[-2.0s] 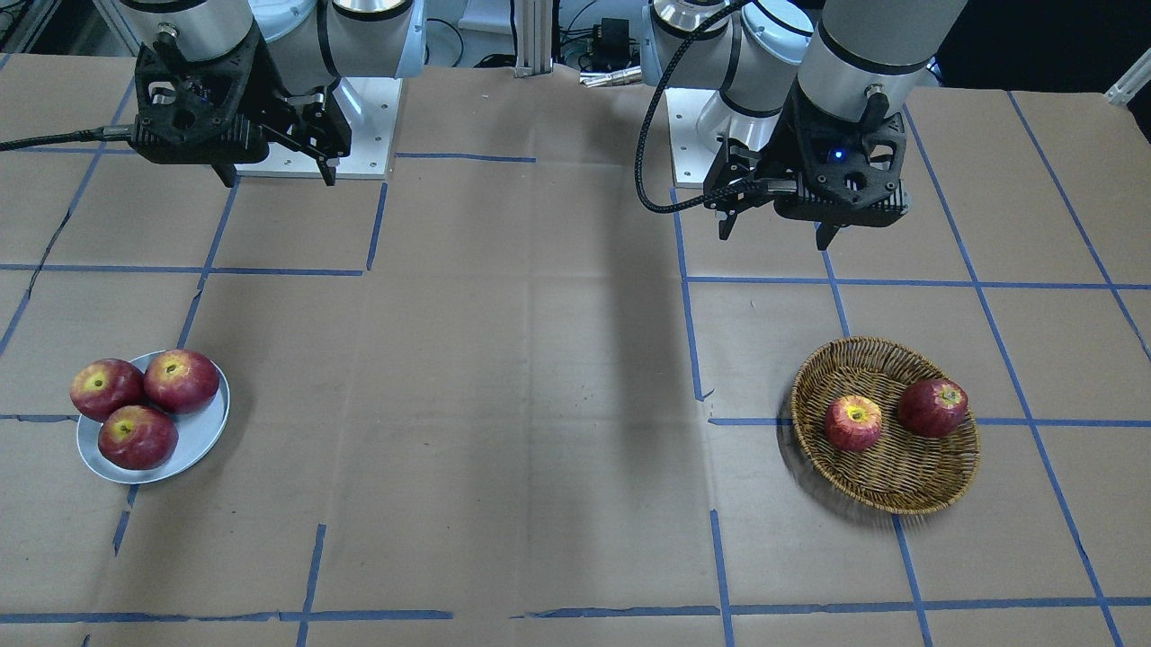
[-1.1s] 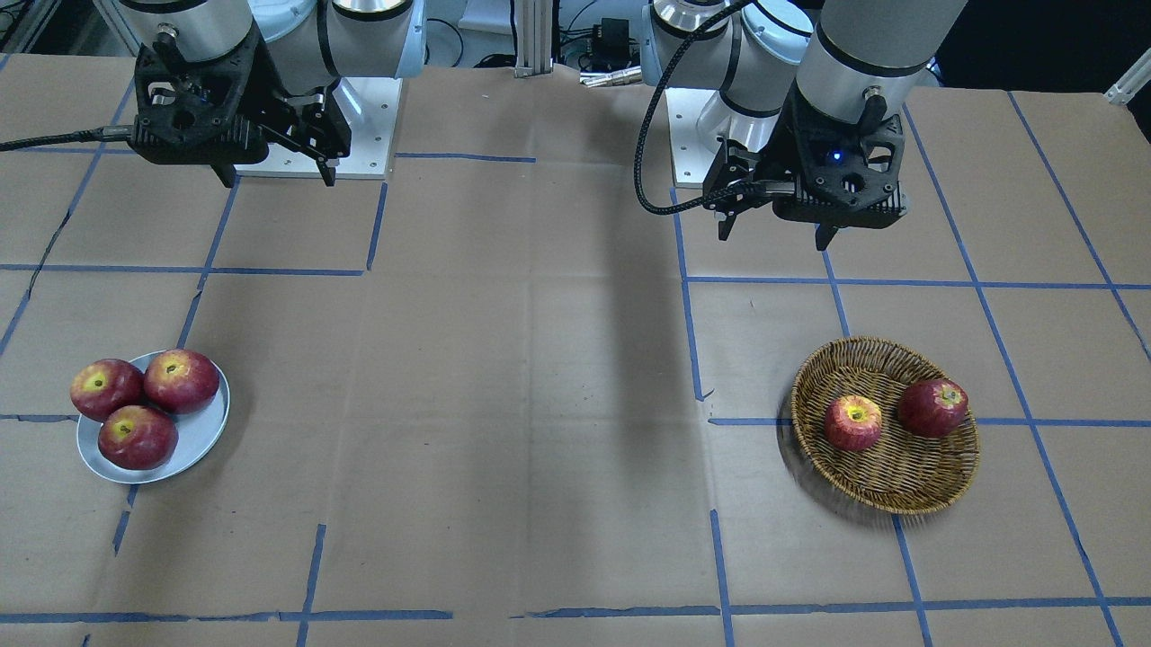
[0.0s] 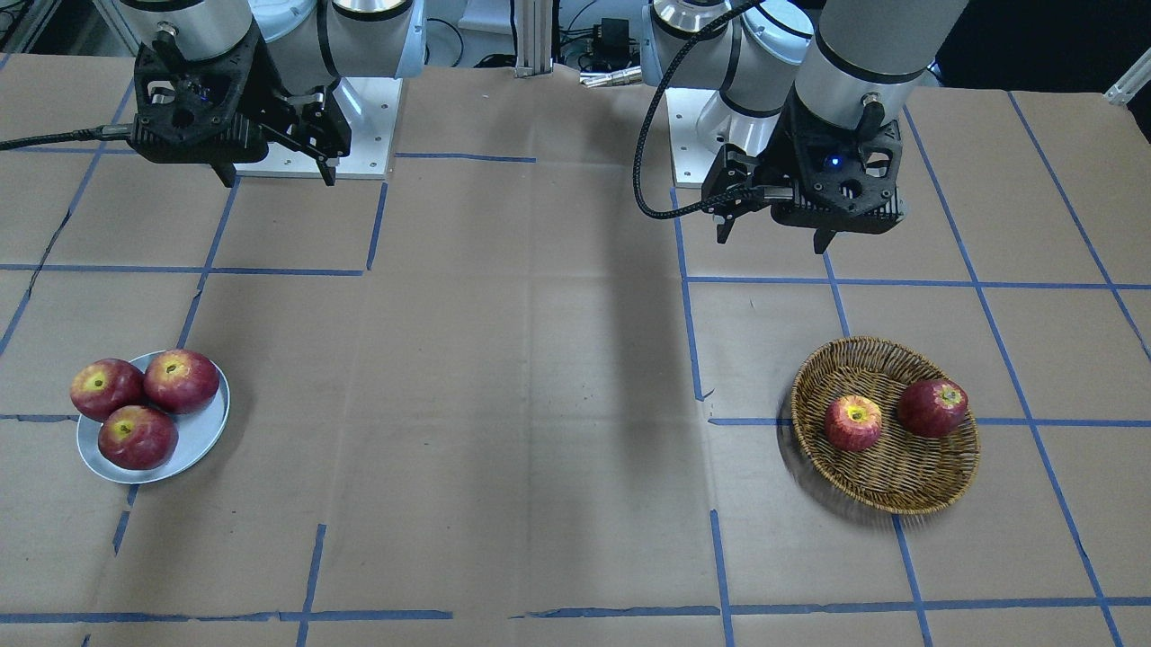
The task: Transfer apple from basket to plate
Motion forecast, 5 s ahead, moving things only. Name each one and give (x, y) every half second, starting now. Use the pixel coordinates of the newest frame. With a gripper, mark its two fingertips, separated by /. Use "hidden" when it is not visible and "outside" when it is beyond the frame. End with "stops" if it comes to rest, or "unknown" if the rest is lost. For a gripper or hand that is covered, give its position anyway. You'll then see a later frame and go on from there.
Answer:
red-yellow apple: (854, 422) (854, 422) (854, 422) (854, 422) (854, 422) (854, 422) (854, 422) (840, 421) (766, 417) (692, 412) (618, 408)
robot's left gripper: (812, 248)/(724, 238) (815, 266)/(729, 258) (908, 356)/(831, 350) (933, 429)/(862, 420) (915, 430)/(847, 421) (895, 423)/(830, 414) (883, 425)/(820, 417) (875, 428)/(818, 424) (871, 424)/(829, 423) (784, 402)/(739, 406) (634, 401)/(590, 409)

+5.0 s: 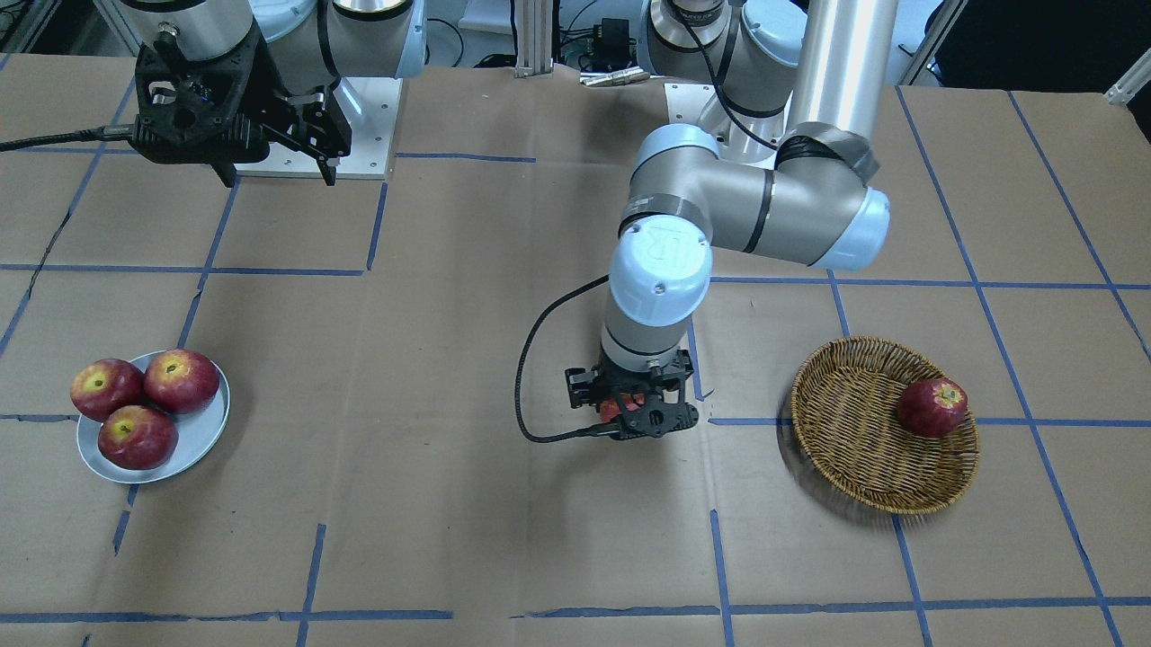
red-yellow apple: (624, 408) (545, 411) (534, 412) (534, 412) (534, 412) (534, 412) (534, 412) (534, 412) (534, 412) hidden hidden
robot's left gripper: (643, 400)/(599, 407) (561, 412)/(519, 422) (554, 409)/(511, 419) (561, 402)/(500, 418) (616, 376)/(543, 390) (765, 285)/(679, 285) (827, 263)/(738, 250) (854, 261)/(765, 249) (848, 254)/(760, 241) stops
robot's right gripper: (328, 178)/(237, 179) (329, 179)/(238, 180) (329, 179)/(238, 180) (329, 180)/(239, 181) (329, 182)/(239, 183) (333, 205)/(241, 206) (436, 296)/(353, 295) (522, 368)/(448, 363) (569, 398)/(502, 393) (571, 411)/(507, 406) (566, 417)/(505, 412)

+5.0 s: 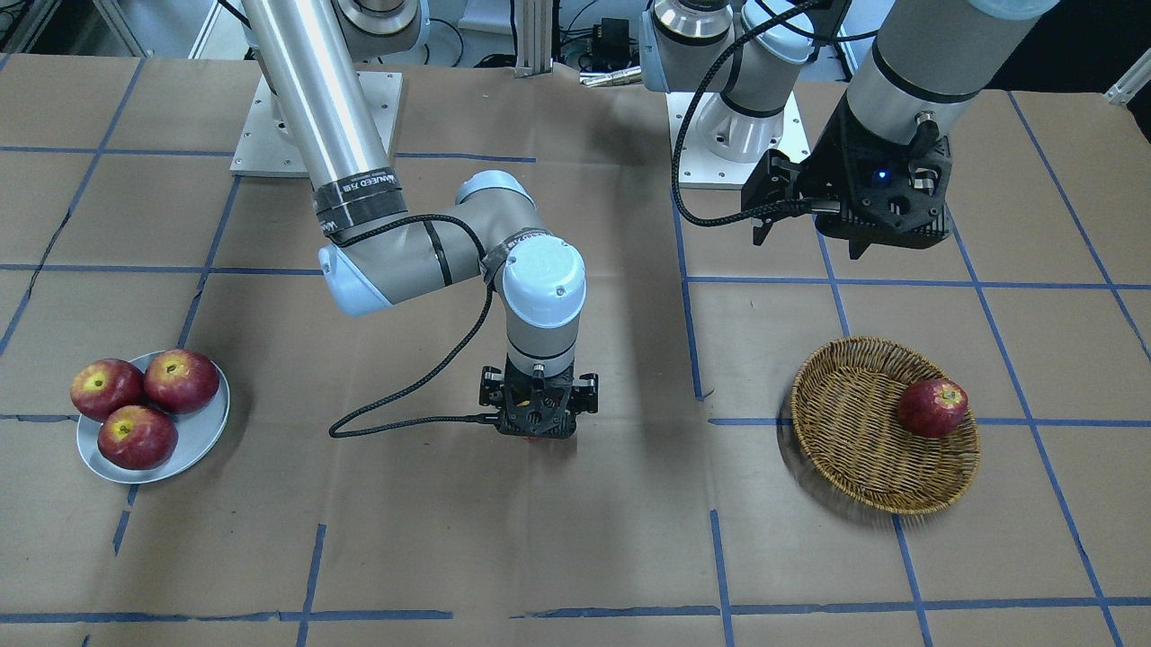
red-yellow apple: hidden hidden hidden (311, 370) (210, 365) (94, 360) (92, 366) (103, 373) (113, 379) stops
robot's right gripper: (566, 416)/(505, 411) (554, 426)/(512, 422) (539, 422)/(494, 418) (374, 379)/(323, 378) (170, 346)/(116, 350) (124, 354)/(75, 359) (138, 377)/(91, 382) (150, 383)/(98, 389) (145, 381)/(68, 389) (138, 336)/(46, 347) (242, 248)/(147, 250)

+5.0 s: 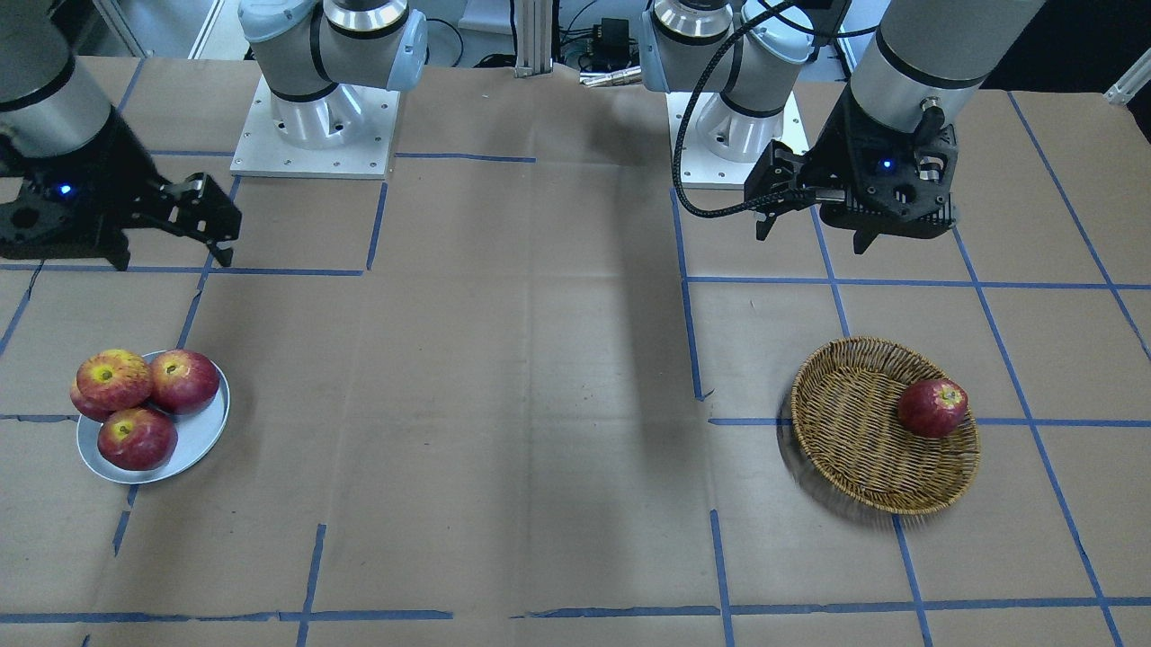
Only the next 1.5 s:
robot's right gripper: (231, 255)/(135, 258) (306, 183)/(215, 181) (321, 172)/(230, 169) (329, 183)/(240, 181)

